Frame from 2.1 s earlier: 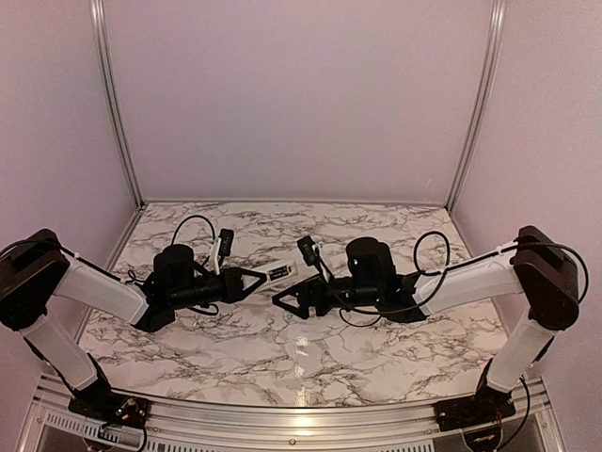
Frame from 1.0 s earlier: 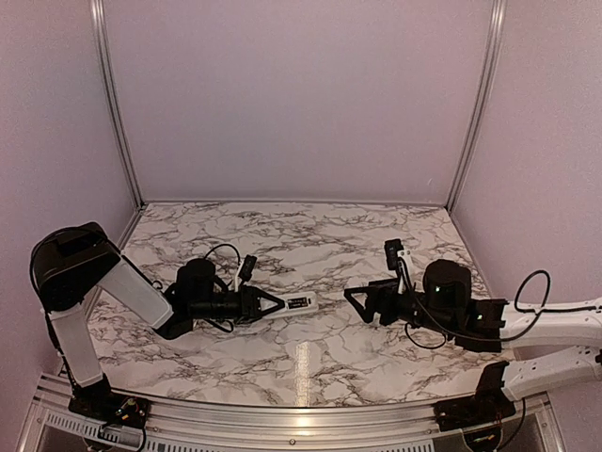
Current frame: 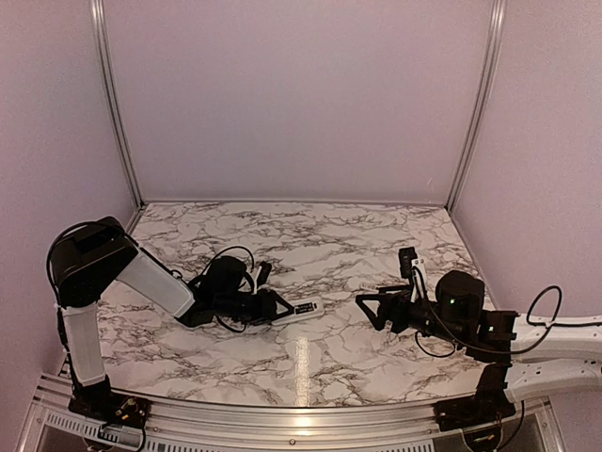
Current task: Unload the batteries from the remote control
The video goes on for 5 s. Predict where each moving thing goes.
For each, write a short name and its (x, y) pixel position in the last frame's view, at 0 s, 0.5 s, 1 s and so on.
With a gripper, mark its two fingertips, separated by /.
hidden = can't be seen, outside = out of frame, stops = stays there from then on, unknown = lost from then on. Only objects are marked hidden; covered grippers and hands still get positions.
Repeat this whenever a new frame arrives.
thin clear-handled screwdriver: hidden hidden hidden hidden hidden hidden hidden (232, 282) (247, 274) (265, 279) (284, 303)
robot's left gripper: (283, 314)/(293, 310) (273, 299)/(294, 298) (228, 279)/(257, 281) (192, 300)/(219, 302) (198, 304)/(212, 305) (201, 300)/(211, 301) (210, 300)/(215, 300) (227, 287)/(232, 288) (243, 278)/(247, 280) (259, 285)/(262, 288) (277, 308)/(279, 313)
robot's right gripper: (357, 298)/(379, 291) (357, 299)/(380, 291) (355, 302)/(378, 295) (350, 305)/(372, 296) (343, 305)/(366, 295) (338, 304)/(362, 293) (335, 301)/(360, 289) (332, 289)/(359, 279) (332, 283)/(361, 273) (333, 275)/(361, 267) (304, 291)/(327, 283)

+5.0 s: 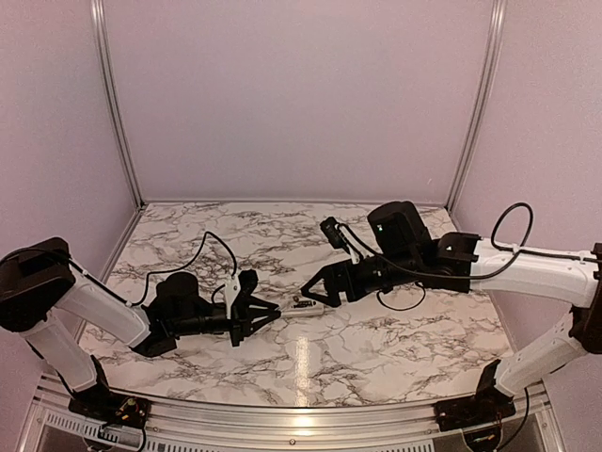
thin clear-handled screwdriver: (286, 305) (288, 312) (289, 314) (290, 317) stops
robot's left gripper: (278, 309)/(279, 314) (281, 316)/(282, 321) (281, 317)/(283, 322) (282, 320)/(283, 326) (282, 321)/(283, 327) (277, 304)/(285, 341) (278, 318)/(282, 335) (282, 324)/(283, 330) stops
robot's right gripper: (303, 292)/(325, 284) (287, 315)/(301, 311) (287, 321)/(295, 319) (286, 319)/(291, 318) (287, 320)/(289, 320) (293, 313)/(295, 312) (297, 312)/(299, 311) (294, 319)/(296, 318) (290, 322)/(297, 319) (289, 328)/(293, 326) (287, 326)/(292, 324)

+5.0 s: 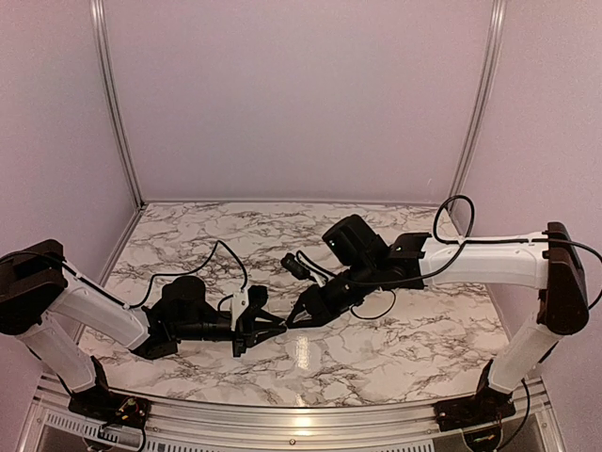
thin clear-handled screwdriver: (291, 321) (290, 320) (294, 315) (307, 301) (324, 297) (337, 300) (347, 303) (351, 305) (345, 304) (327, 304) (316, 300)
robot's left gripper: (284, 324)/(285, 329) (284, 323)/(285, 329) (273, 298)/(288, 335) (270, 281)/(293, 302) (275, 280)/(294, 311) (278, 287)/(288, 316) (283, 296)/(288, 319) (286, 303)/(288, 319) (283, 311)/(287, 330) (276, 311)/(284, 330) (278, 305)/(288, 323)
robot's right gripper: (287, 326)/(292, 324) (287, 323)/(290, 322) (298, 316)/(301, 315) (309, 294)/(313, 292) (322, 293)/(325, 292) (350, 297)/(353, 295) (356, 302)/(360, 301) (354, 303)/(358, 302) (349, 303)/(353, 302) (332, 305)/(335, 303) (318, 302)/(321, 300)

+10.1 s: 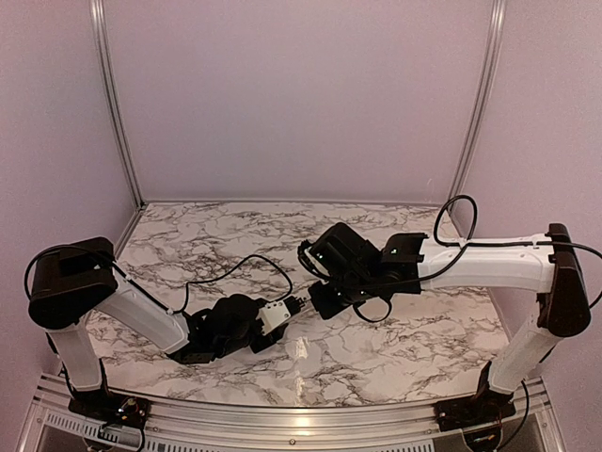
thin clear-handled screwdriver: (309, 299) (309, 299) (307, 299) (306, 299) (305, 301) (305, 301) (305, 302) (311, 306) (322, 306) (319, 307) (317, 307)
robot's right gripper: (314, 301)/(318, 298) (314, 299)/(318, 296) (312, 299)/(316, 297) (311, 299)/(315, 296) (313, 299)/(317, 297) (313, 302)/(316, 300) (311, 302)/(315, 299) (317, 306)/(320, 304) (326, 306)/(329, 305) (323, 308)/(326, 307) (321, 308)/(324, 307)

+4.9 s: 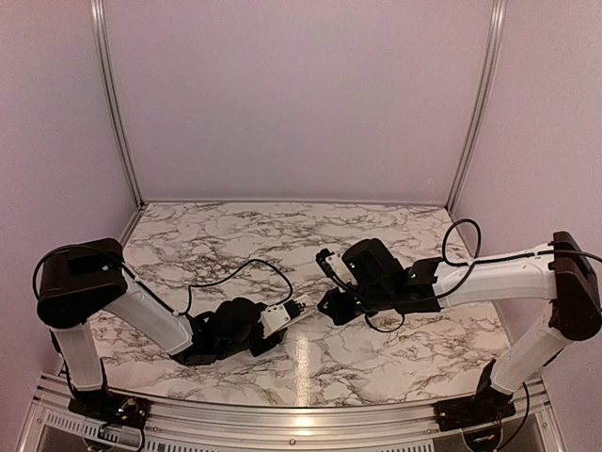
white remote control: (290, 316) (281, 324) (278, 325) (274, 326) (272, 327) (273, 326) (274, 326) (277, 327) (281, 328) (284, 326) (287, 323)
thin clear-handled screwdriver: (317, 305) (315, 314) (309, 316) (303, 318) (301, 321) (306, 323) (309, 325) (314, 327) (318, 329) (323, 327) (310, 320)
robot's left gripper: (275, 312)/(285, 330) (268, 318)/(278, 337) (264, 322)/(272, 341) (259, 322)/(268, 341) (258, 320)/(267, 339) (259, 320)/(268, 339) (262, 320)/(272, 339) (264, 322)/(274, 340) (270, 322)/(279, 340) (273, 317)/(281, 335) (276, 324)/(283, 341)
robot's right gripper: (320, 306)/(324, 305) (321, 314)/(324, 312) (318, 317)/(320, 316) (307, 318)/(310, 317) (306, 323)/(309, 322) (309, 327)/(312, 326) (313, 329)/(316, 328) (317, 331)/(319, 330) (323, 332)/(325, 331) (329, 328)/(331, 326) (321, 327)/(323, 325)

